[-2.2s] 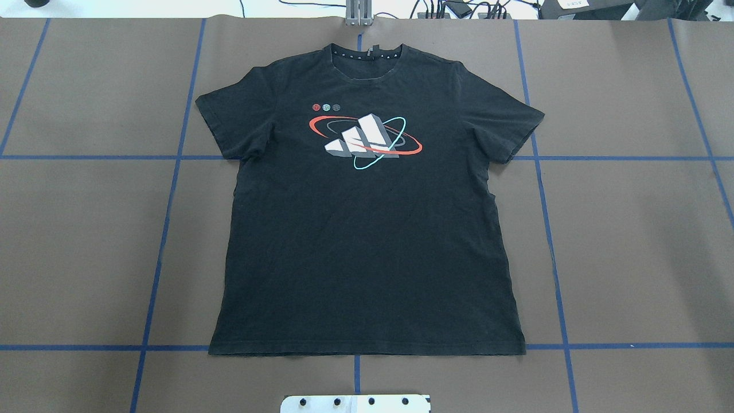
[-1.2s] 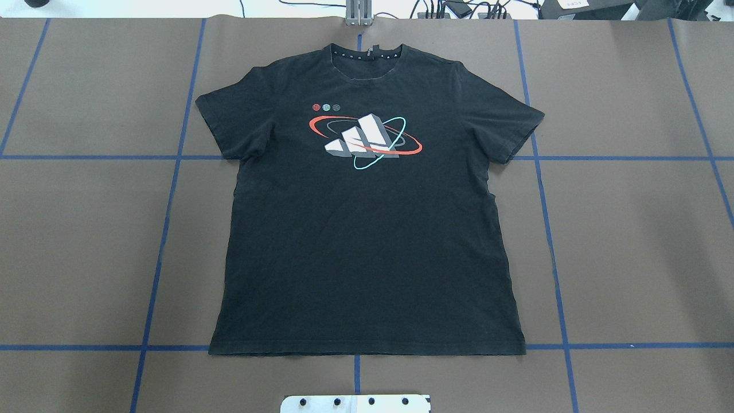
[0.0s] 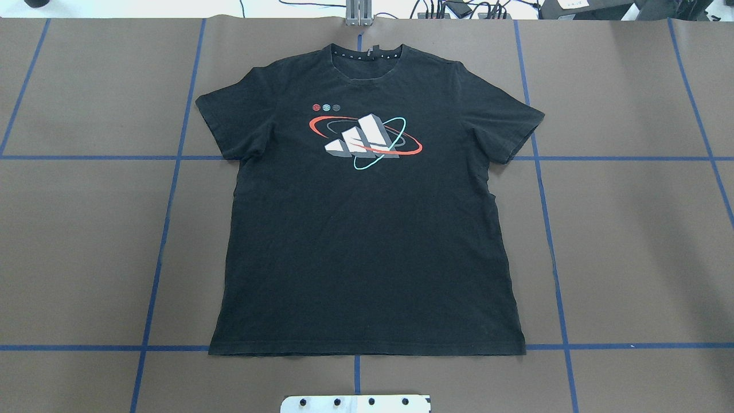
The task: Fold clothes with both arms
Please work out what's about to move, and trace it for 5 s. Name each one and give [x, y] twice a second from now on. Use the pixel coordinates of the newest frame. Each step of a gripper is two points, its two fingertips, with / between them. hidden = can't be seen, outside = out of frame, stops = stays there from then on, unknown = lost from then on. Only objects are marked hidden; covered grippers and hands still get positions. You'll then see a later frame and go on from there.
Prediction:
robot's left gripper: outside outside outside/[5, 49] outside/[14, 54] outside/[14, 56] stops
robot's right gripper: outside outside [685, 102]/[726, 93] [595, 106]/[631, 105] [551, 110]/[585, 112] [528, 108]/[558, 110] [520, 111]/[547, 112] [520, 114]/[544, 114] [527, 112]/[529, 112] [519, 104]/[520, 104] [481, 84]/[482, 84]

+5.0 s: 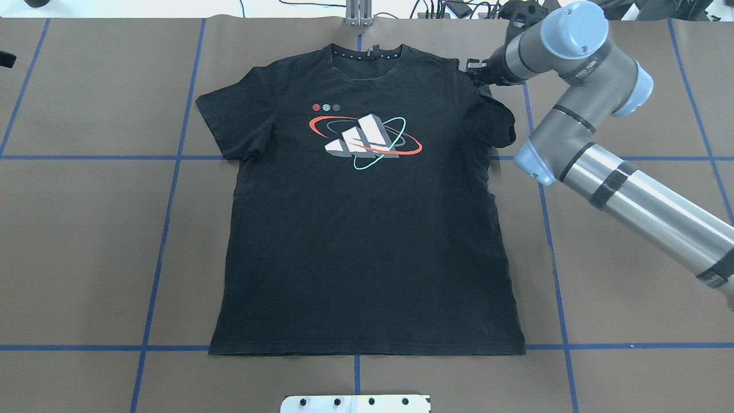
robot's left gripper: outside/[12, 61] outside/[12, 61] outside/[13, 61] [3, 22]/[37, 47] [101, 34]/[140, 45] [156, 59]/[193, 59] [172, 86]/[209, 86] [183, 97]/[215, 99] [190, 97]/[217, 98] [194, 98]/[212, 99] [204, 97]/[204, 97]
robot's right gripper: [475, 83]/[476, 83] [425, 86]/[426, 87] [408, 93]/[410, 93] [403, 76]/[436, 85] [486, 75]/[527, 79] [619, 93]/[661, 93] [697, 105]/outside stops

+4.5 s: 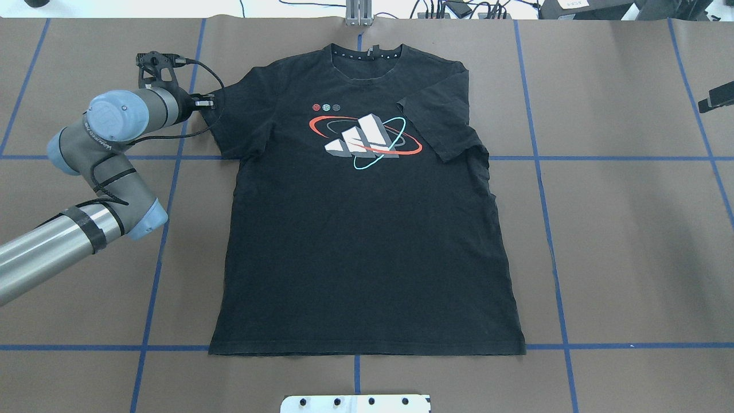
robot's left gripper: [194, 98]/[212, 99] [204, 97]/[204, 97] [219, 83]/[219, 83] [253, 70]/[253, 70] [311, 94]/[311, 94] [323, 96]/[323, 96] [322, 88]/[322, 88] [316, 85]/[339, 80] [276, 109]/[316, 110] [224, 158]/[263, 163] [192, 229]/[231, 236]
robot's right gripper: [702, 107]/outside [702, 107]/outside [702, 107]/outside [702, 107]/outside [703, 108]/outside [703, 108]/outside [702, 107]/outside [699, 105]/outside [661, 109]/[704, 114] [611, 169]/[657, 177] [578, 246]/[627, 254]

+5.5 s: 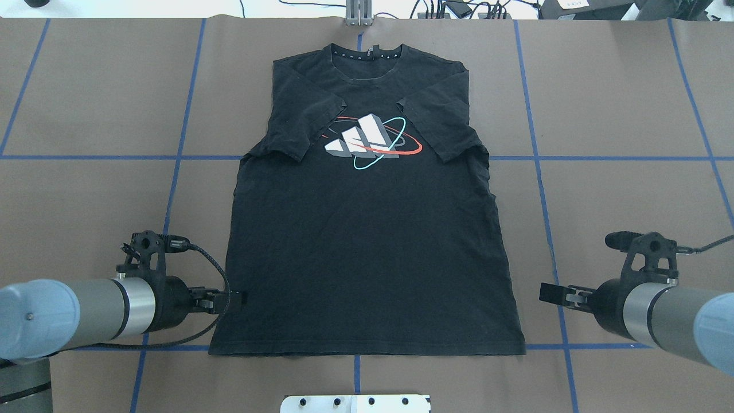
robot's left gripper: [206, 289]/[245, 294] [202, 326]/[242, 331] [200, 335]/[236, 341] [209, 342]/[234, 346] [214, 343]/[229, 346] [222, 345]/[222, 345] [225, 344]/[225, 344] [227, 340]/[227, 340] stops
robot's right gripper: [544, 289]/[592, 298] [535, 306]/[583, 314] [534, 307]/[582, 315] [534, 307]/[582, 315] [534, 307]/[582, 314] [534, 306]/[582, 314] [532, 311]/[580, 319] [519, 327]/[565, 337] [514, 339]/[554, 350] [508, 348]/[540, 356] [509, 351]/[530, 356]

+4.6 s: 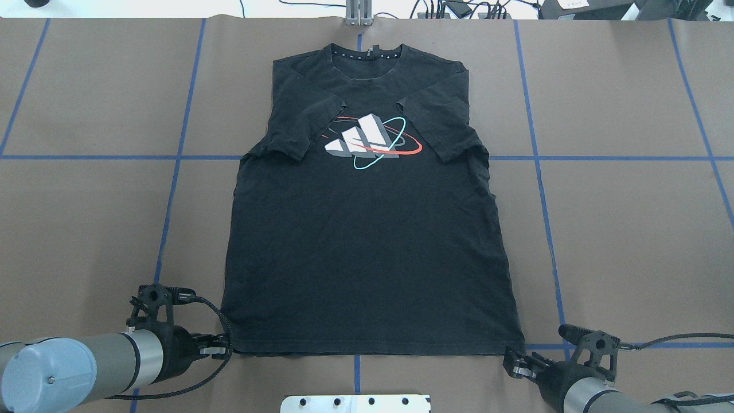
black T-shirt: [367, 209] [367, 209] [367, 209] [367, 209] [367, 209] [364, 230] [361, 264] [363, 271] [363, 250] [364, 218] [361, 206]
robot's left gripper: [229, 338]/[229, 338] [228, 338]/[228, 338] [228, 337]/[228, 337] [227, 337]/[227, 337] [228, 337]/[228, 337] [218, 354]/[218, 354] [192, 404]/[193, 405] [192, 397]/[192, 397] [228, 301]/[228, 301] [231, 222]/[231, 222] [235, 167]/[235, 167]
robot's right gripper: [508, 351]/[533, 357] [510, 348]/[531, 353] [511, 345]/[531, 350] [517, 347]/[526, 349] [519, 345]/[520, 346] [519, 344]/[520, 344] [544, 401]/[545, 402] [542, 408]/[544, 408] [523, 332]/[524, 332] [521, 266]/[523, 266] [494, 207]/[495, 208]

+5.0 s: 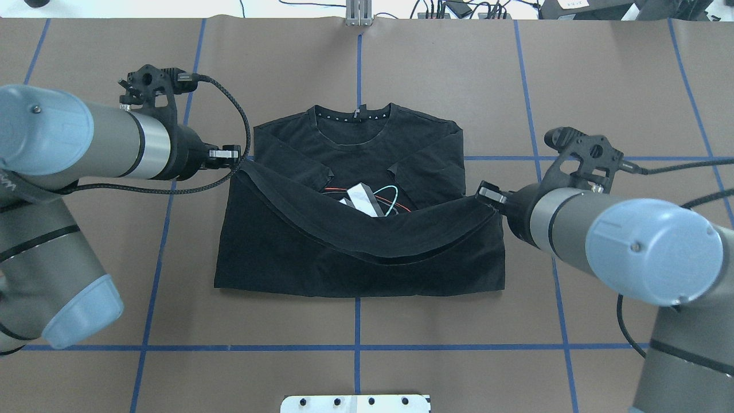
black T-shirt: [361, 205] [360, 196] [360, 188] [359, 182] [357, 181] [357, 180] [356, 178] stops
robot's left gripper: [235, 163]/[235, 163] [240, 118]/[240, 118] [230, 97]/[231, 97] [238, 88]/[238, 88] [238, 99]/[238, 99] [237, 108]/[238, 108] [239, 105]/[239, 105] [236, 98]/[236, 98] [229, 94]/[240, 98] [210, 92]/[246, 107] [188, 143]/[223, 156]
robot's right gripper: [494, 202]/[495, 202] [487, 145]/[488, 145] [479, 102]/[480, 103] [467, 86]/[468, 86] [471, 95]/[472, 96] [478, 101]/[479, 101] [480, 99]/[481, 100] [481, 100]/[482, 100] [473, 100]/[486, 104] [460, 92]/[500, 103] [466, 102]/[509, 113]

